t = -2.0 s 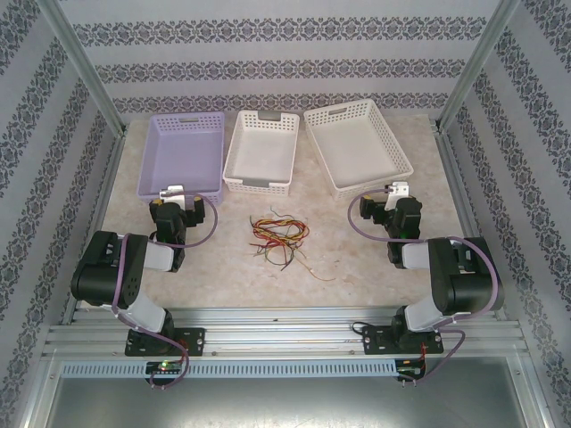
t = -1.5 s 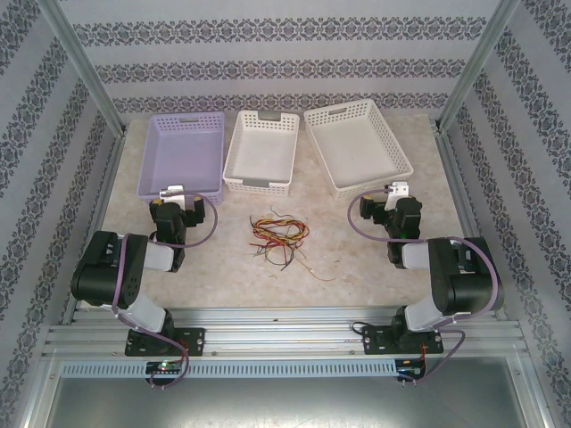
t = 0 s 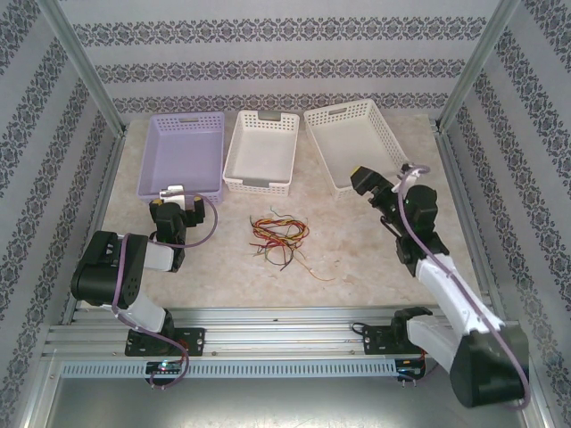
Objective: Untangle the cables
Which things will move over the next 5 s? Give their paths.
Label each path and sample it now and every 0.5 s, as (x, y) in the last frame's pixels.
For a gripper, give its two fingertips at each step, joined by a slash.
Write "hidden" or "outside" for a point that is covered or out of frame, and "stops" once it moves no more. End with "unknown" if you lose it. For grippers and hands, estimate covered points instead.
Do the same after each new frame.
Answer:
robot's left gripper: (163, 200)/(194, 198) (163, 200)/(194, 198) (163, 200)/(194, 198) (163, 200)/(194, 198) (161, 200)/(193, 198) (146, 170)/(179, 161) (184, 212)/(210, 199) (218, 227)/(248, 221) (232, 227)/(262, 223) (241, 231)/(269, 225) (256, 232)/(272, 228)
robot's right gripper: (355, 168)/(371, 180) (353, 193)/(378, 201) (331, 217)/(361, 217) (298, 238)/(324, 234) (290, 236)/(313, 234) (291, 233)/(312, 233) (295, 238)/(310, 240) (296, 234)/(309, 237) stops

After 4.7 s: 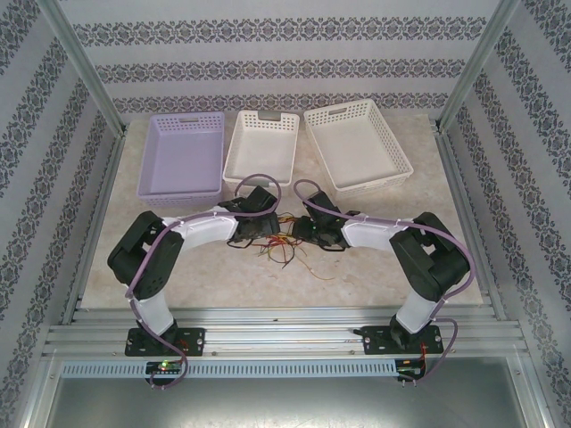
tangled red, yellow and black cables: (282, 238) (280, 239) (279, 242) (276, 246) (277, 245) (284, 240) (294, 232) (296, 227) stops
robot's left gripper: (246, 232)/(271, 226) (261, 232)/(269, 229) (262, 234)/(264, 234) (259, 244)/(260, 244) (262, 234)/(264, 234) (264, 232)/(266, 232) (278, 221)/(279, 222) (281, 210)/(283, 210) (288, 206)/(290, 207) (295, 209)/(297, 210) (297, 212)/(299, 212)
robot's right gripper: (297, 231)/(308, 235) (297, 232)/(308, 235) (297, 231)/(308, 235) (290, 234)/(300, 238) (295, 236)/(300, 237) (312, 224)/(314, 225) (328, 212)/(330, 213) (338, 213)/(350, 215) (315, 226)/(328, 224) (305, 221)/(318, 218) (303, 217)/(317, 215)

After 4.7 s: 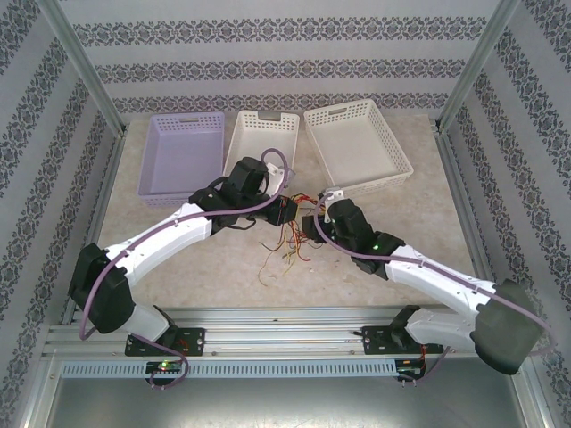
tangled red, yellow and black cables: (296, 224) (297, 224) (298, 224) (299, 224) (301, 226) (308, 226) (321, 223) (333, 219) (336, 218) (326, 224) (320, 228)
robot's left gripper: (296, 210)/(297, 210) (297, 211)/(299, 212) (296, 210)/(297, 210) (294, 210)/(295, 211) (296, 211)/(297, 212) (297, 214)/(298, 214) (291, 208)/(292, 209) (295, 208)/(296, 209) (290, 213)/(303, 224) (282, 205)/(295, 223) (291, 215)/(297, 223)
robot's right gripper: (305, 218)/(319, 215) (302, 215)/(314, 213) (319, 217)/(319, 217) (339, 218)/(342, 217) (321, 224)/(340, 222) (326, 214)/(332, 215) (358, 204)/(360, 205) (369, 196)/(371, 196) (362, 191)/(364, 191) (350, 196)/(352, 196) (339, 200)/(341, 199)

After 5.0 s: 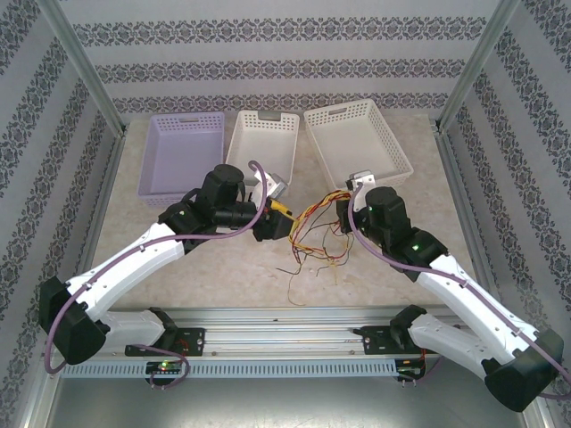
tangled red, yellow and black cables: (320, 228) (318, 230) (318, 230) (310, 226) (302, 225) (299, 225) (297, 226) (289, 229) (282, 232) (281, 234) (282, 228)
robot's left gripper: (291, 215)/(298, 223) (295, 221)/(298, 225) (297, 225)/(297, 225) (293, 217)/(293, 217) (289, 213)/(289, 214) (288, 209)/(288, 209) (285, 204)/(285, 204) (283, 202)/(283, 202) (268, 210)/(268, 210) (250, 233)/(250, 233) (245, 247)/(249, 246)
robot's right gripper: (339, 200)/(342, 199) (336, 202)/(338, 201) (336, 201)/(338, 200) (329, 202)/(342, 199) (315, 213)/(333, 209) (304, 222)/(316, 220) (337, 206)/(358, 207) (304, 227)/(323, 224) (299, 232)/(318, 224) (286, 240)/(302, 229) (289, 226)/(289, 226)

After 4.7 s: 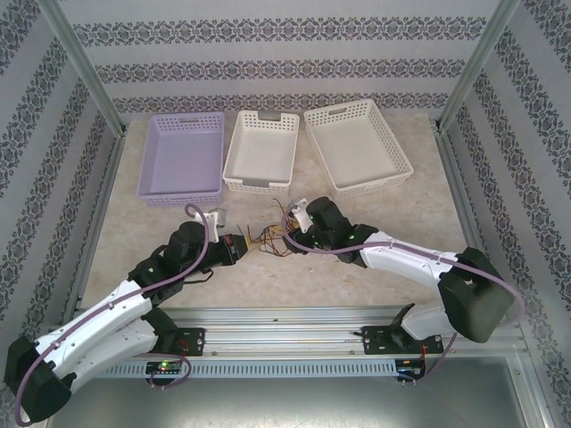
tangled red, yellow and black cables: (280, 235) (283, 222) (280, 220) (278, 222) (280, 225) (287, 228) (299, 229) (315, 234) (324, 240) (319, 237) (317, 234)
robot's left gripper: (248, 241)/(248, 241) (246, 252)/(254, 250) (271, 252)/(283, 254) (278, 248)/(287, 251) (283, 249)/(285, 249) (267, 244)/(267, 244) (253, 246)/(253, 246) (236, 251)/(236, 251) (194, 244)/(194, 244) (149, 222)/(149, 222) (136, 209)/(136, 209)
robot's right gripper: (285, 237)/(295, 229) (295, 215)/(295, 214) (295, 214)/(295, 214) (291, 217)/(291, 217) (291, 221)/(291, 221) (307, 223)/(308, 223) (329, 222)/(329, 222) (354, 220)/(355, 220) (395, 227)/(396, 227) (416, 232)/(417, 233) (417, 234)/(418, 235)

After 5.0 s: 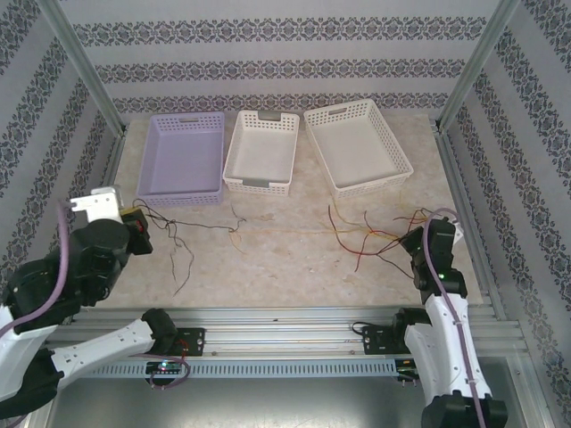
tangled red, yellow and black cables: (317, 234) (326, 239) (312, 228) (284, 235) (273, 240) (273, 239) (275, 238) (277, 237) (281, 238) (285, 239) (287, 239)
robot's left gripper: (139, 210)/(139, 210) (81, 196)/(81, 196) (147, 185)/(148, 185) (202, 192)/(202, 192) (226, 199)/(226, 199) (242, 198)/(243, 198) (249, 199)/(250, 199) (252, 201)/(252, 201) (250, 202)/(253, 202) (232, 221)/(258, 222) (253, 242)/(274, 242)
robot's right gripper: (416, 234)/(416, 235) (426, 241)/(426, 242) (394, 223)/(395, 224) (329, 221)/(330, 221) (302, 219)/(322, 213) (272, 238)/(287, 223) (256, 253)/(269, 238) (256, 238)/(265, 230) (262, 227)/(262, 227) (280, 215)/(280, 215) (281, 210)/(281, 210)

